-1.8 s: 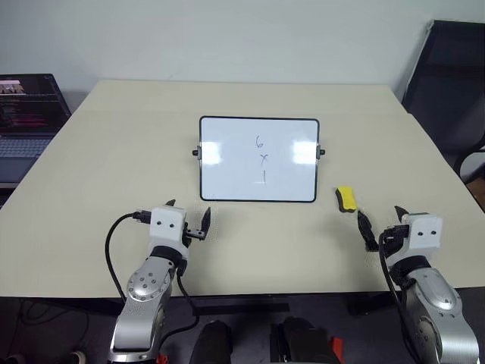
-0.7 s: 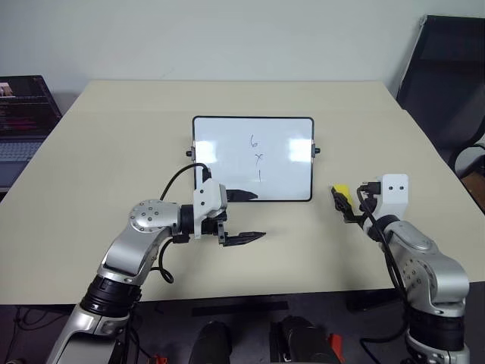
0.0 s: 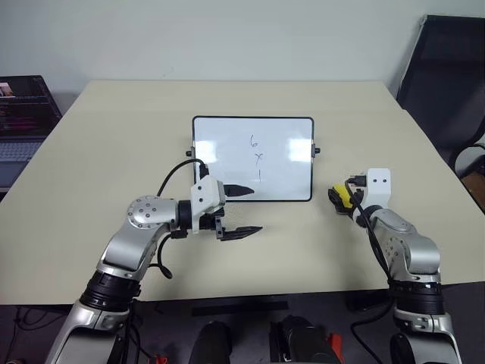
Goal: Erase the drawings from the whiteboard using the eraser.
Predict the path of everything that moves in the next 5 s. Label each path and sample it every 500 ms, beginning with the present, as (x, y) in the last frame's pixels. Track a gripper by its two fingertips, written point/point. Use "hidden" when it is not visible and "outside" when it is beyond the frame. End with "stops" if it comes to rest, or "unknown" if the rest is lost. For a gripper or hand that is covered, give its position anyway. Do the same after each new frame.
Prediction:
yellow and black eraser: (343, 197) (343, 195) (323, 180) (290, 157) (261, 137) (256, 141) (258, 147) (263, 143) (269, 136) (279, 139) (299, 176)
left gripper: (255, 191)/(263, 227) (252, 189)/(262, 224) (237, 180)/(252, 211) (214, 165)/(236, 190) (196, 153)/(224, 173) (200, 154)/(228, 174) (201, 154)/(229, 174) (202, 155)/(230, 175) (201, 156)/(229, 176) (198, 160)/(226, 179) (186, 172)/(212, 190)
right gripper: (330, 190)/(359, 189) (332, 190)/(352, 188) (314, 177)/(330, 173) (282, 158)/(297, 151) (255, 142)/(268, 131) (252, 147)/(263, 135) (255, 153)/(263, 140) (259, 149)/(268, 137) (264, 142)/(275, 129) (272, 145)/(285, 133) (289, 180)/(304, 170)

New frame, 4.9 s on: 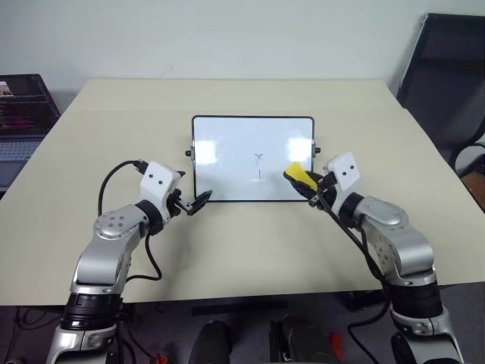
yellow and black eraser: (300, 177) (295, 175) (268, 154) (264, 164) (269, 152) (270, 162) (287, 156) (307, 196) (292, 187) (275, 173) (269, 179)
left gripper: (186, 173)/(212, 190) (187, 170)/(214, 188) (204, 174)/(226, 196) (206, 177)/(228, 201) (211, 179)/(233, 202) (212, 180)/(235, 203) (205, 177)/(230, 197) (195, 174)/(222, 192) (200, 177)/(224, 197) (203, 182)/(226, 204) (206, 186)/(229, 208)
right gripper: (290, 180)/(305, 171) (286, 180)/(300, 169) (263, 159)/(274, 148) (261, 171)/(269, 158) (266, 158)/(274, 146) (267, 168)/(276, 156) (279, 161)/(292, 151) (297, 198)/(312, 191) (284, 190)/(298, 180) (270, 178)/(280, 166) (267, 186)/(274, 173)

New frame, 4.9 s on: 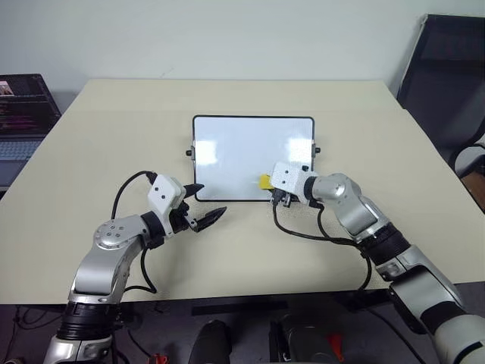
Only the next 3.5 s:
yellow and black eraser: (271, 183) (262, 165) (267, 163) (267, 176) (307, 177) (337, 194) (343, 200) (345, 202)
left gripper: (205, 186)/(227, 207) (211, 189)/(233, 211) (213, 185)/(235, 207) (214, 184)/(236, 206) (247, 185)/(262, 214) (284, 189)/(290, 224) (290, 190)/(297, 225) (219, 192)/(244, 208)
right gripper: (269, 190)/(276, 177) (260, 171)/(268, 158) (264, 170)/(272, 157) (265, 183)/(272, 170) (299, 180)/(314, 171) (328, 192)/(344, 188) (332, 192)/(356, 191) (325, 200)/(357, 195)

